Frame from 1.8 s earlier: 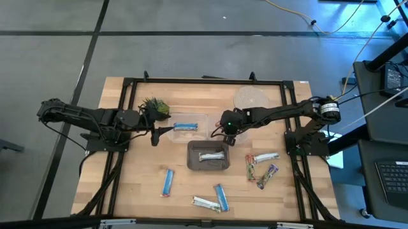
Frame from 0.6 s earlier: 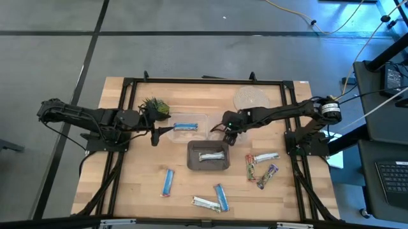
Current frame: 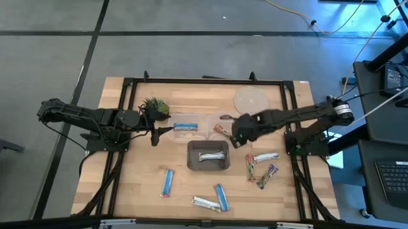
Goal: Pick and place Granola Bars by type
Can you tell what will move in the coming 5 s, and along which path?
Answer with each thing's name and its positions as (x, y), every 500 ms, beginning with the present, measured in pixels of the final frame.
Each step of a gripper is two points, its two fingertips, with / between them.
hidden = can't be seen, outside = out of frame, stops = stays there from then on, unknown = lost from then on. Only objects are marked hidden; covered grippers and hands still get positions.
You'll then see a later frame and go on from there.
red and green granola bar: (250, 167) (250, 167) (250, 167) (250, 167) (251, 167) (251, 165) (244, 152) (236, 139) (229, 128) stops
robot's right gripper: (240, 142)/(248, 138) (247, 162)/(255, 160) (246, 169)/(253, 167) (248, 171)/(256, 169) (250, 171)/(255, 170) (249, 171)/(253, 169) (236, 139)/(240, 136) (228, 127)/(231, 123) (228, 130)/(230, 127) (228, 134)/(230, 128) (246, 139)/(249, 131)

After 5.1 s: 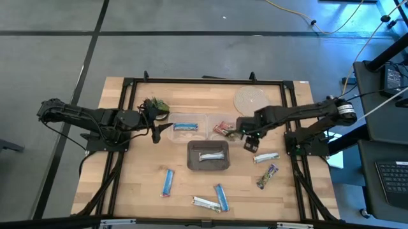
white granola bar: (266, 157) hidden hidden hidden hidden hidden hidden (235, 142) (220, 142) (213, 150) (212, 154)
robot's right gripper: (251, 142)/(254, 134) (258, 148)/(260, 138) (264, 158)/(264, 148) (264, 163)/(263, 154) (261, 164)/(261, 155) (261, 163)/(261, 157) (259, 165)/(259, 162) (237, 147)/(238, 144) (211, 143)/(211, 140) (208, 154)/(208, 150) (209, 156)/(209, 153)

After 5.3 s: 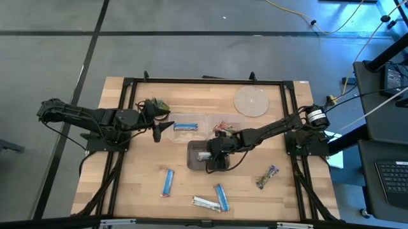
purple granola bar: (267, 176) (267, 176) (267, 176) hidden hidden hidden hidden hidden hidden hidden (237, 131)
robot's right gripper: (209, 158)/(209, 151) (223, 149)/(225, 141) (257, 159)/(265, 158) (263, 173)/(272, 173) (262, 175)/(273, 175) (264, 176)/(277, 178) (257, 177)/(269, 179) (259, 177)/(266, 177) (258, 176)/(262, 175) (250, 168)/(253, 167) (237, 134)/(240, 132)

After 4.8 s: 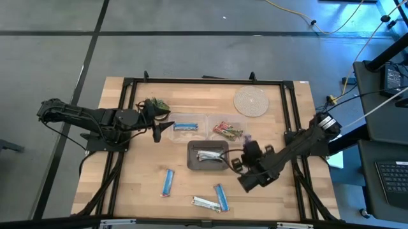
purple granola bar: (249, 146) (223, 115) (193, 118) (191, 122) (190, 129) (189, 135) stops
robot's left gripper: (171, 112)/(175, 122) (171, 112)/(175, 122) (170, 109)/(174, 117) (170, 109)/(175, 117) (170, 109)/(175, 117) (172, 113)/(175, 121) (174, 117)/(176, 128) (172, 135)/(176, 145) (163, 168)/(171, 173) (163, 178)/(172, 182) (165, 180)/(173, 183)
robot's right gripper: (244, 152)/(248, 151) (223, 121)/(226, 118) (196, 123)/(196, 119) (193, 129)/(193, 126) (194, 130)/(194, 126) (197, 129)/(198, 121) (226, 124)/(230, 117) (241, 125)/(246, 118) (244, 128)/(247, 120) stops

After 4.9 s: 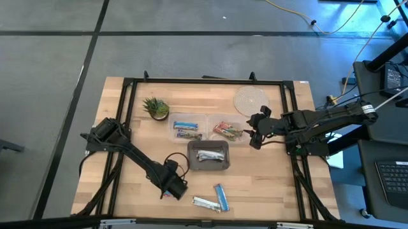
blue granola bar with red ends: (168, 183) (170, 179) (183, 161) (209, 134) (221, 127) (221, 126) (221, 124) (221, 122) (221, 122) (226, 122) (228, 128)
robot's left gripper: (165, 180)/(174, 184) (167, 181)/(170, 182) (182, 163)/(185, 165) (216, 131)/(217, 135) (224, 125)/(224, 129) (225, 124)/(225, 128) (225, 122)/(225, 126) (225, 117)/(225, 121) (221, 118)/(221, 127) (200, 122)/(201, 130) (204, 128)/(205, 136)
robot's right gripper: (244, 130)/(247, 123) (244, 130)/(247, 123) (242, 131)/(245, 123) (229, 136)/(229, 127) (223, 134)/(223, 120) (219, 134)/(219, 119) (217, 132)/(217, 118) (217, 127)/(217, 121) (217, 126)/(217, 120) (227, 125)/(229, 120) (229, 130)/(231, 126)

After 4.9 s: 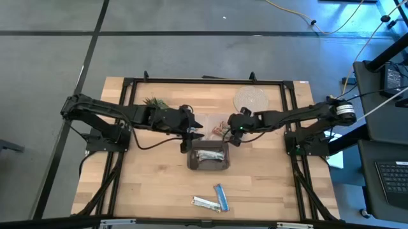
white and green granola bar: (206, 204) (206, 204) (206, 204) (206, 204) (206, 204) (206, 204) (206, 204) (206, 203) (206, 197) (210, 177) (211, 159)
robot's left gripper: (203, 127)/(204, 135) (203, 128)/(205, 135) (210, 135)/(210, 145) (219, 170)/(216, 183) (211, 189)/(207, 202) (207, 193)/(205, 206) (204, 195)/(202, 208) (203, 198)/(202, 206) (202, 198)/(202, 202) (208, 176)/(208, 181) (201, 155)/(202, 159)
robot's right gripper: (229, 129)/(231, 125) (230, 130)/(232, 125) (231, 139)/(232, 135) (233, 145)/(233, 140) (235, 146)/(236, 141) (239, 147)/(240, 142) (238, 147)/(239, 142) (238, 147)/(239, 142) (238, 147)/(239, 142) (238, 149)/(239, 144) (239, 152)/(241, 148)

